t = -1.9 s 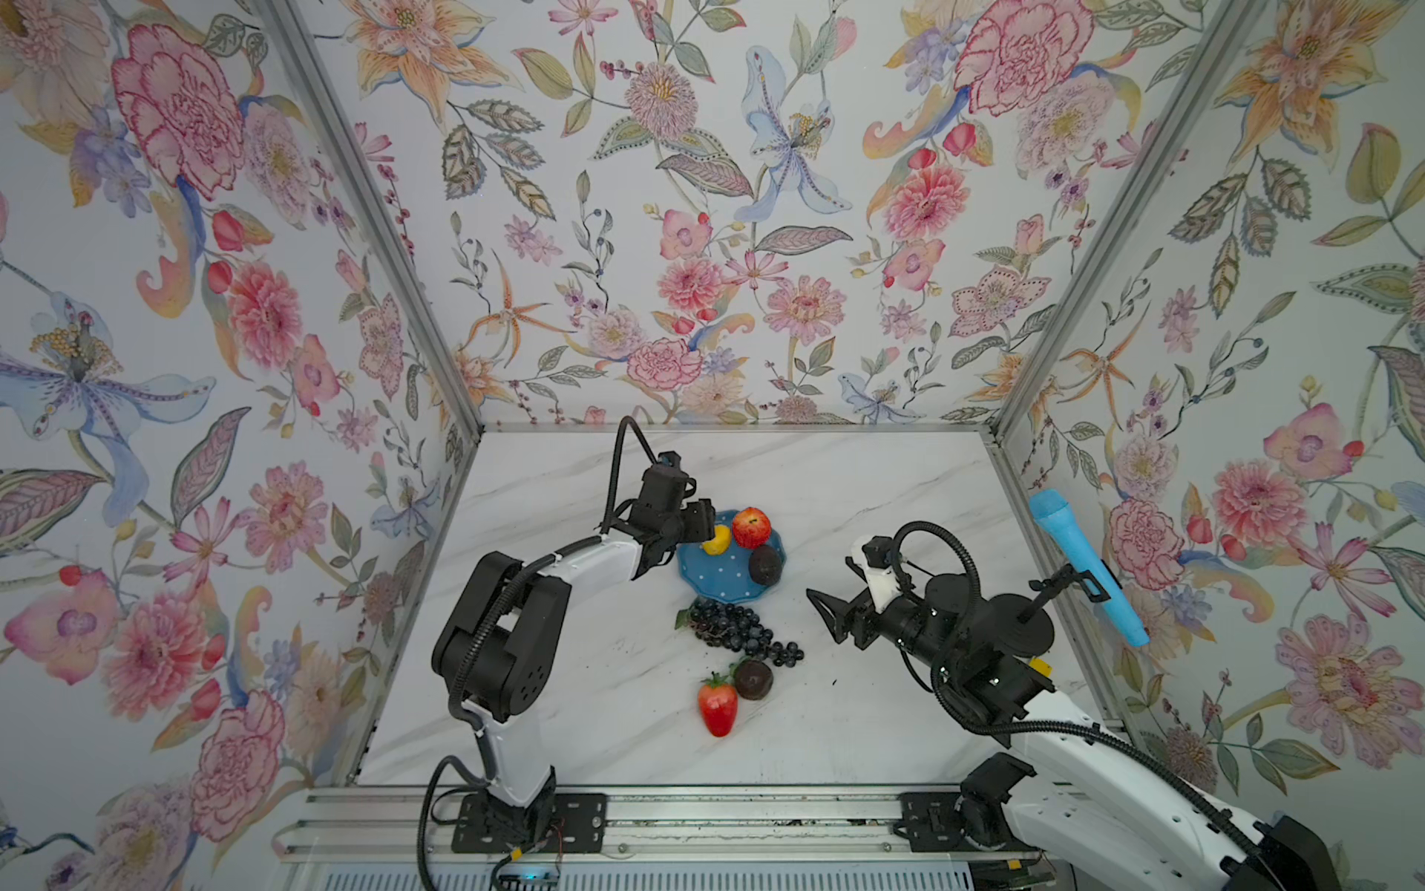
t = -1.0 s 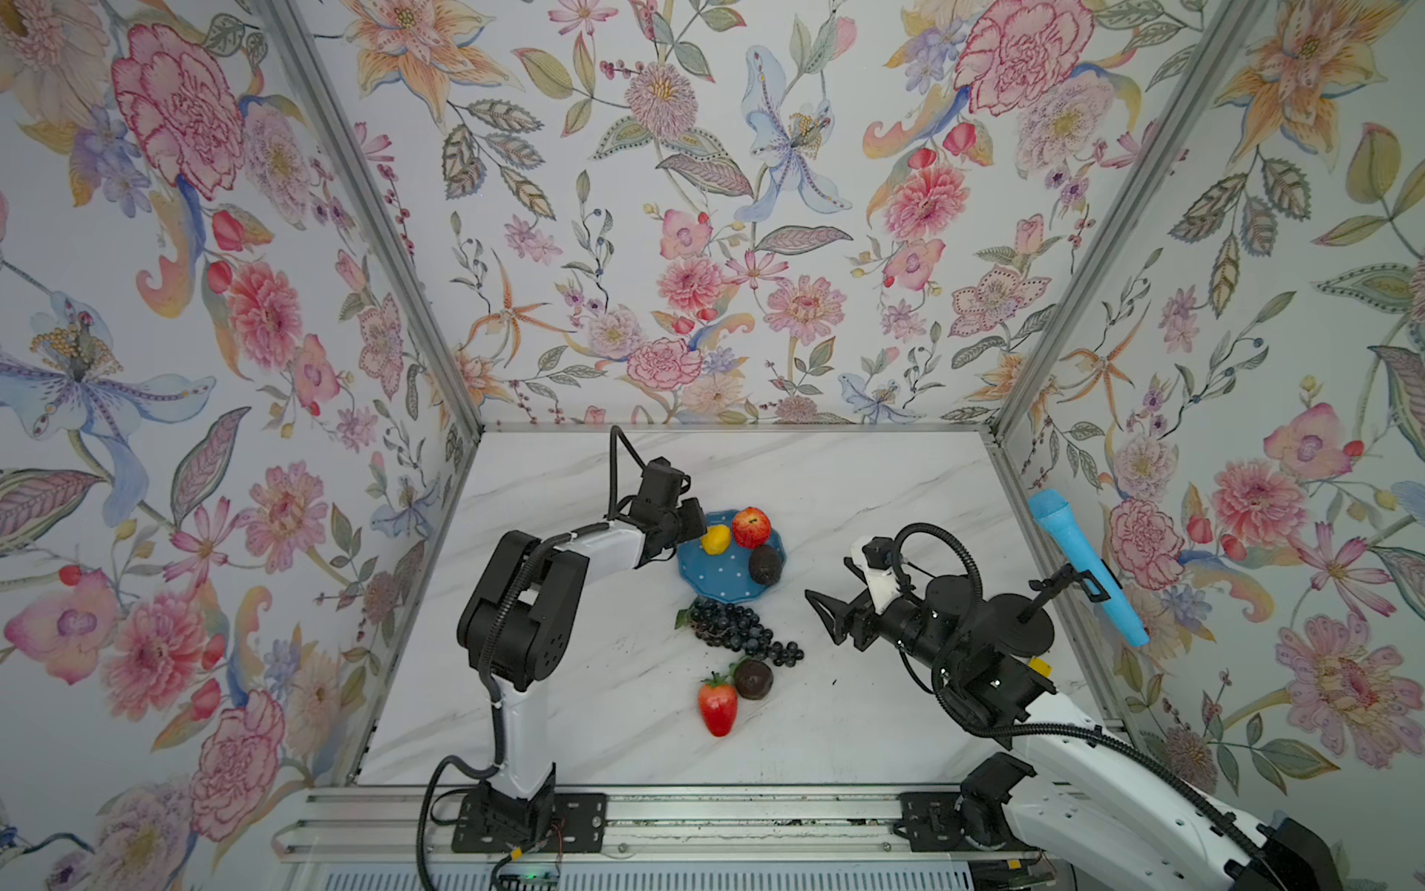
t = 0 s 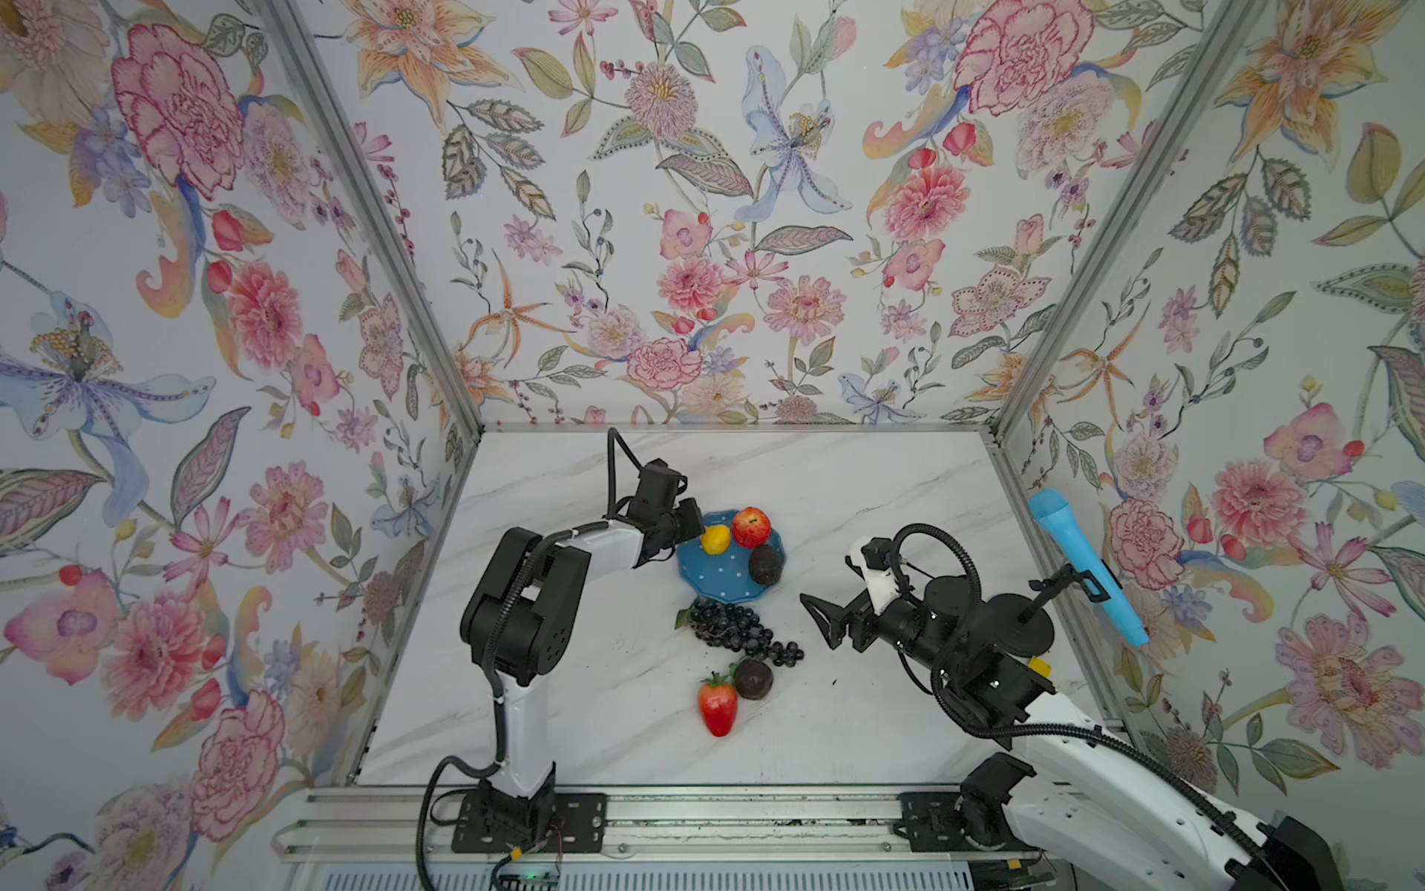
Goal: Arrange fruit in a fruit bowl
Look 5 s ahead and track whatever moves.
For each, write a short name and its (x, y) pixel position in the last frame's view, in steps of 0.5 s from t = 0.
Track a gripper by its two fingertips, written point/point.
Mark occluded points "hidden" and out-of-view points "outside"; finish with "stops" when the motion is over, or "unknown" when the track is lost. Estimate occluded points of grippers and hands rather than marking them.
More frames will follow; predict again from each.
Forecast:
robot's left gripper: (692, 520)/(699, 517) (691, 525)/(698, 522) (689, 534)/(702, 528) (686, 538)/(704, 530) (694, 545)/(720, 536) (701, 539)/(734, 532) (715, 544)/(747, 544) (709, 546)/(731, 549) (696, 525)/(716, 534) stops

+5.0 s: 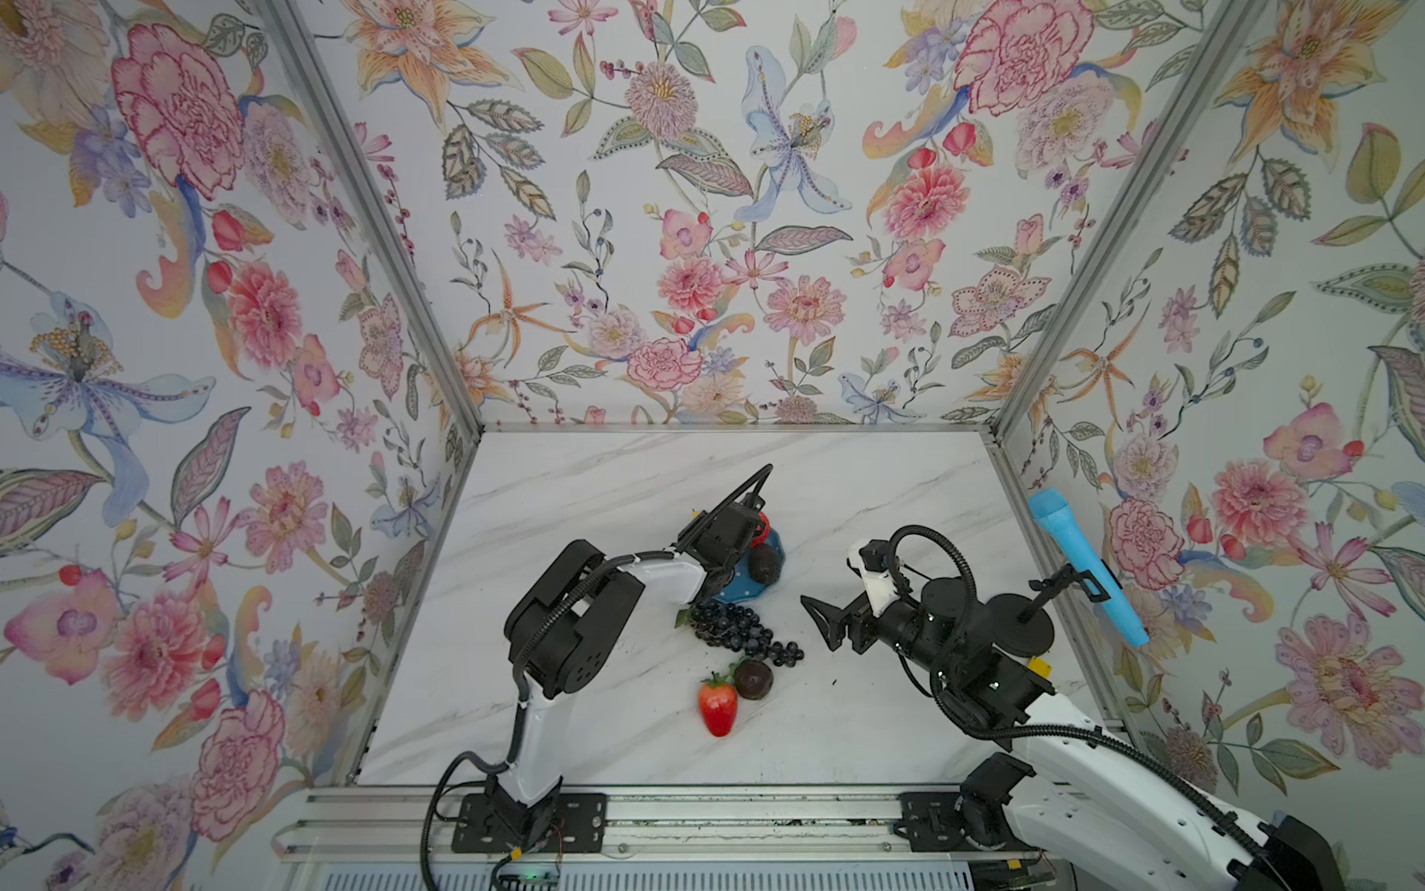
red strawberry: (717, 706) (717, 706) (717, 706) (717, 706) (717, 706) (717, 706) (717, 706) (717, 706) hidden hidden (699, 559)
robot's left gripper: (700, 520)/(719, 537) (698, 522)/(722, 544) (694, 509)/(727, 531) (682, 533)/(724, 547) (682, 636)/(730, 650) (700, 686)/(746, 701) (700, 696)/(740, 708) (701, 694)/(736, 705) (685, 646)/(722, 656) (668, 542)/(702, 546) (678, 546)/(710, 550)
robot's right gripper: (802, 598)/(846, 563) (802, 599)/(846, 563) (801, 599)/(845, 564) (793, 627)/(834, 592) (793, 637)/(839, 608) (797, 630)/(845, 604) stops

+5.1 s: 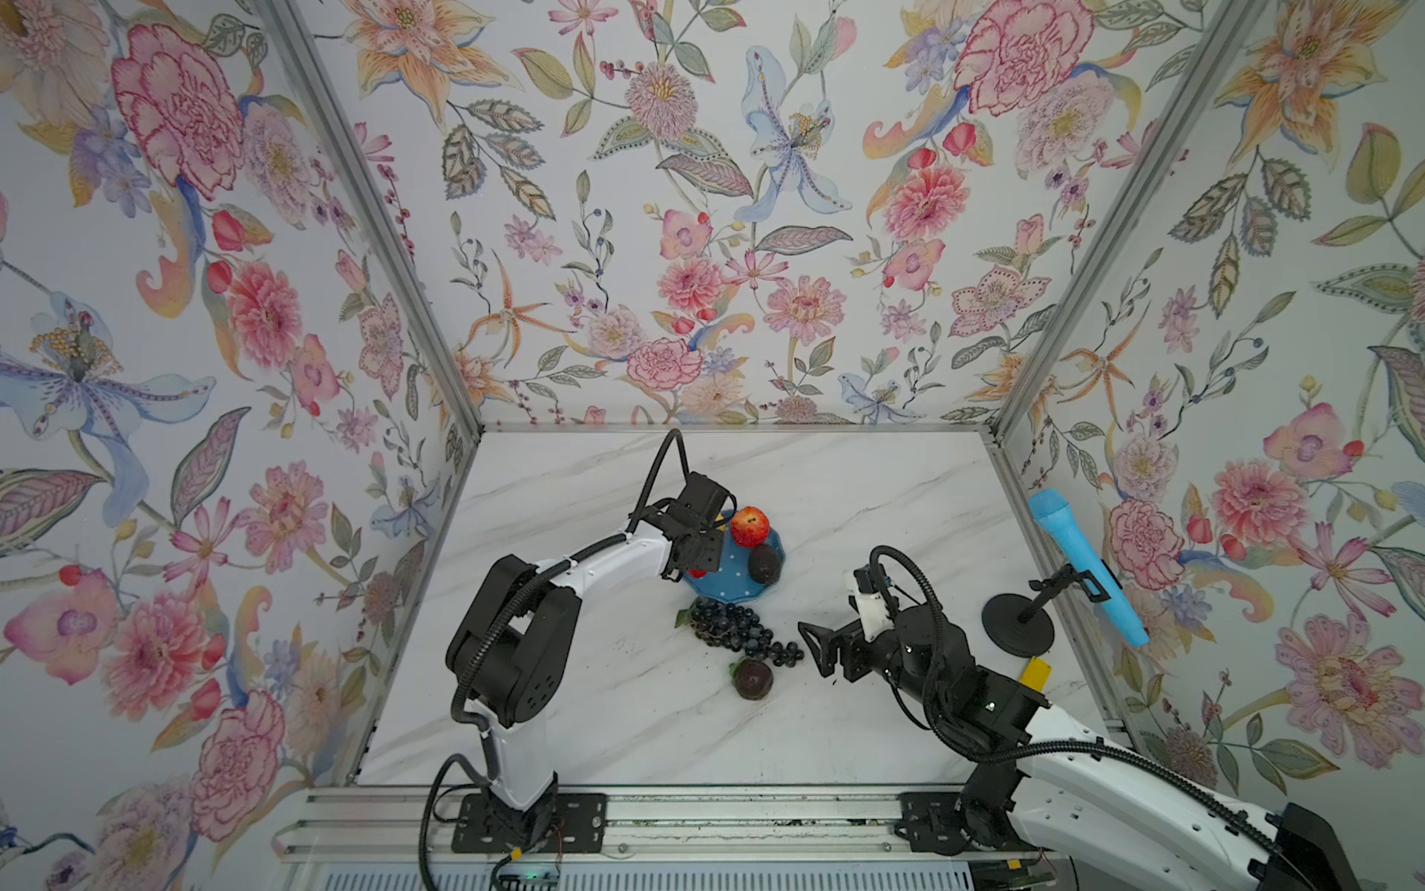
dark mangosteen with green cap: (753, 677) (753, 677) (753, 677) (753, 677) (753, 677) (753, 677) (753, 677) (753, 677) (750, 677) (747, 675) (768, 644)
robot's left gripper: (679, 546)/(710, 550) (677, 549)/(708, 552) (674, 548)/(710, 552) (674, 548)/(711, 551) (656, 538)/(698, 540) (627, 544)/(675, 544) (623, 545)/(671, 544) (621, 546)/(670, 546) (621, 547)/(669, 545) (621, 547)/(669, 545) (635, 548)/(682, 552)
robot's right gripper: (800, 625)/(849, 601) (799, 627)/(847, 603) (799, 627)/(847, 603) (799, 627)/(847, 603) (797, 636)/(844, 610) (765, 704)/(806, 669) (742, 697)/(781, 671) (739, 694)/(774, 673) (737, 691)/(768, 671) (735, 689)/(763, 670) (747, 659)/(772, 641)

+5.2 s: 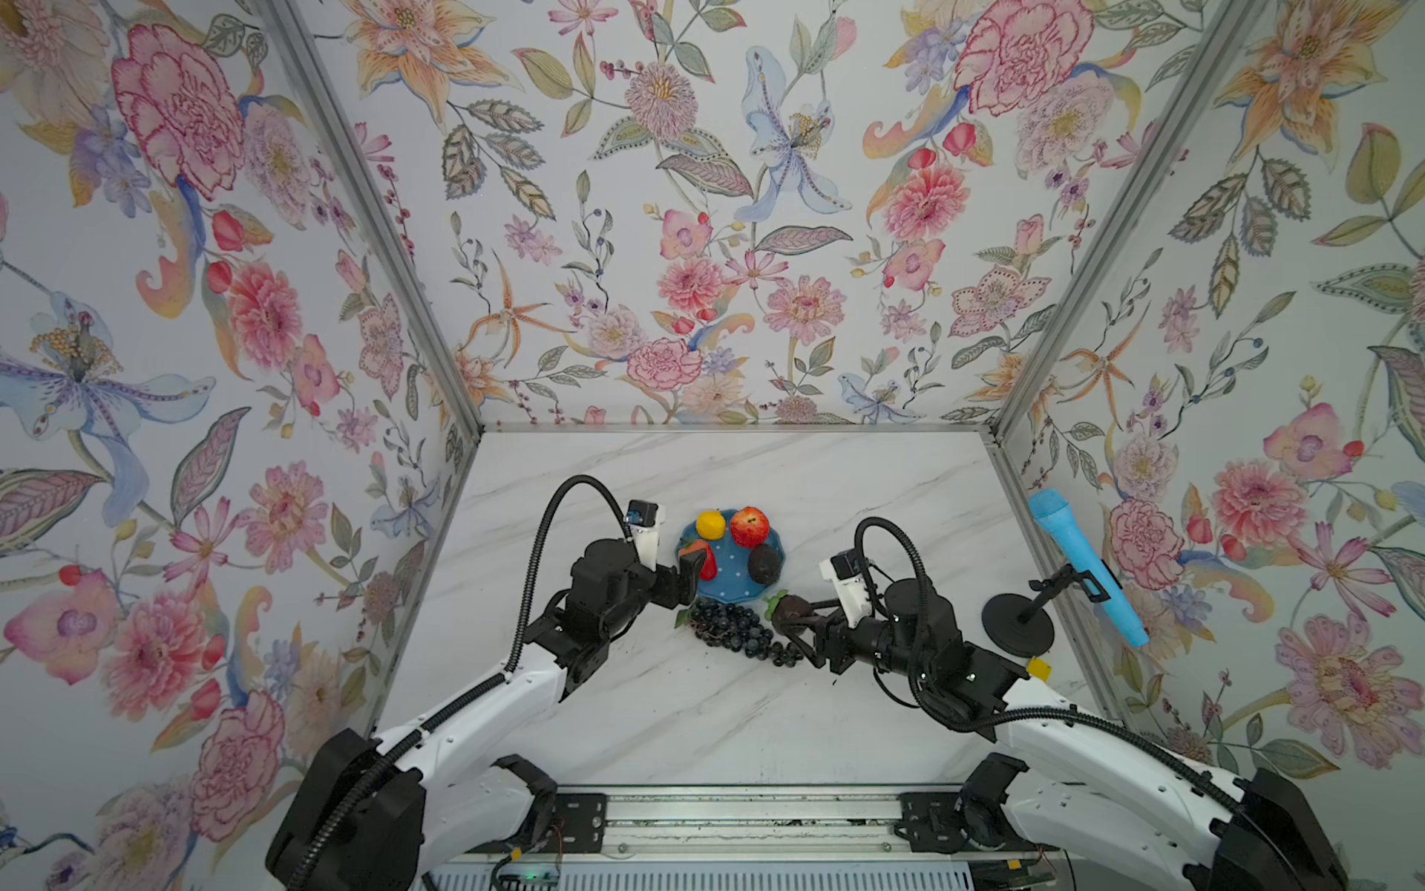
dark mangosteen with green cap: (790, 615) (789, 613) (783, 615) (777, 615) (774, 618) (773, 619) (776, 616) (763, 597) (745, 575) (734, 560) (731, 555)
robot's left gripper: (660, 540)/(704, 553) (703, 566)/(728, 597) (722, 583)/(735, 611) (740, 598)/(748, 624) (744, 604)/(749, 624) (747, 609)/(750, 621) (748, 613)/(750, 619) (747, 602)/(750, 608) (739, 540)/(742, 543) (726, 546)/(730, 549) (726, 537)/(730, 539)
robot's right gripper: (780, 626)/(802, 611) (785, 624)/(797, 606) (779, 631)/(788, 610) (775, 629)/(783, 606) (772, 636)/(781, 612) (772, 637)/(779, 613) (771, 636)/(781, 610) (773, 631)/(795, 593) (810, 599)/(852, 571) (815, 605)/(857, 580) (815, 606)/(857, 582)

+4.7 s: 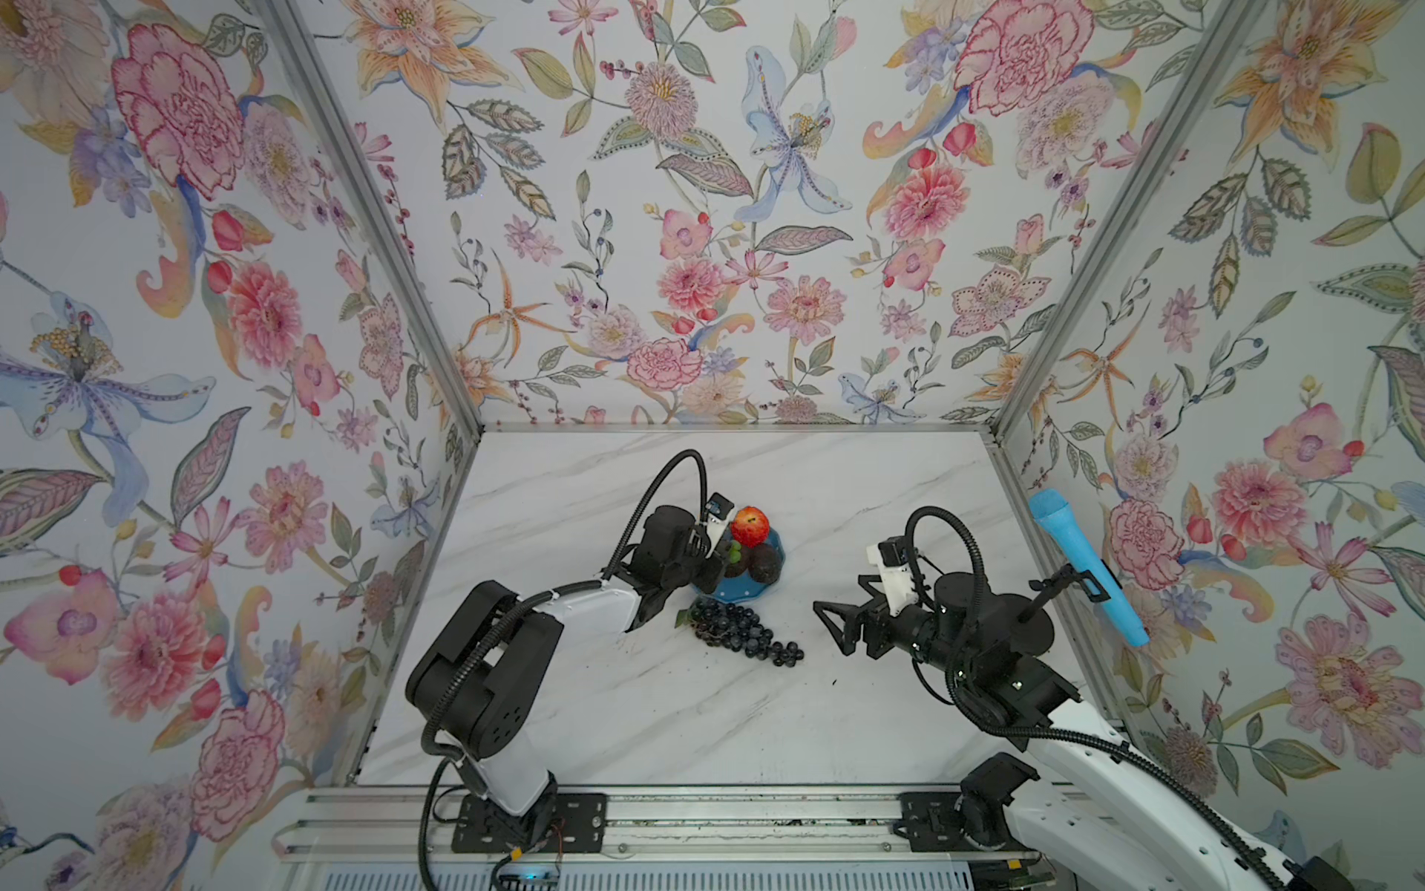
robot's left gripper: (725, 544)/(729, 546) (724, 537)/(729, 540) (720, 534)/(733, 543) (690, 519)/(719, 535) (657, 584)/(691, 593) (658, 590)/(691, 596) (664, 617)/(685, 621) (678, 626)/(691, 628) (685, 617)/(696, 619) (687, 610)/(697, 611) (689, 605)/(698, 606)
robot's right gripper: (815, 605)/(857, 581) (815, 606)/(857, 582) (814, 606)/(857, 582) (785, 631)/(827, 598) (767, 668)/(806, 631) (747, 664)/(782, 624) (743, 654)/(778, 613) (751, 658)/(786, 618) stops

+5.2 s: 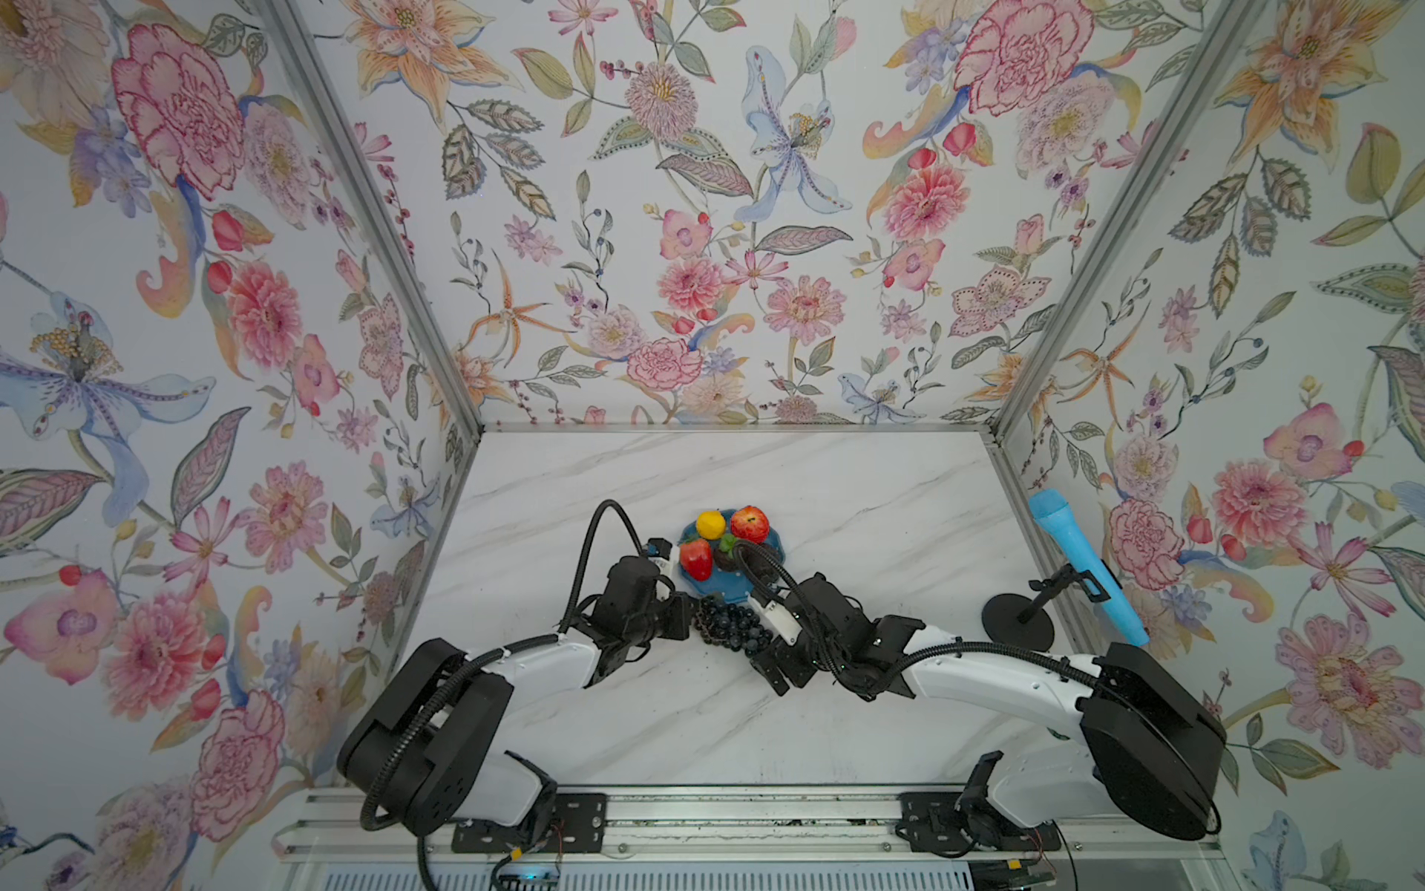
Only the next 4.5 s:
bunch of black grapes: (739, 628) (737, 627) (724, 612) (721, 562) (753, 546) (746, 552) (726, 559) (727, 562) (732, 565) (739, 569)
robot's left gripper: (691, 603)/(698, 604) (699, 595)/(699, 595) (701, 582)/(702, 583) (730, 533)/(731, 533) (746, 513)/(747, 513) (744, 520)/(745, 520) (725, 532)/(725, 532) (722, 536)/(723, 536) (737, 543)/(738, 544) (752, 544)/(752, 544)
robot's right gripper: (753, 664)/(791, 622) (755, 666)/(794, 623) (770, 643)/(812, 605) (782, 642)/(826, 607) stops

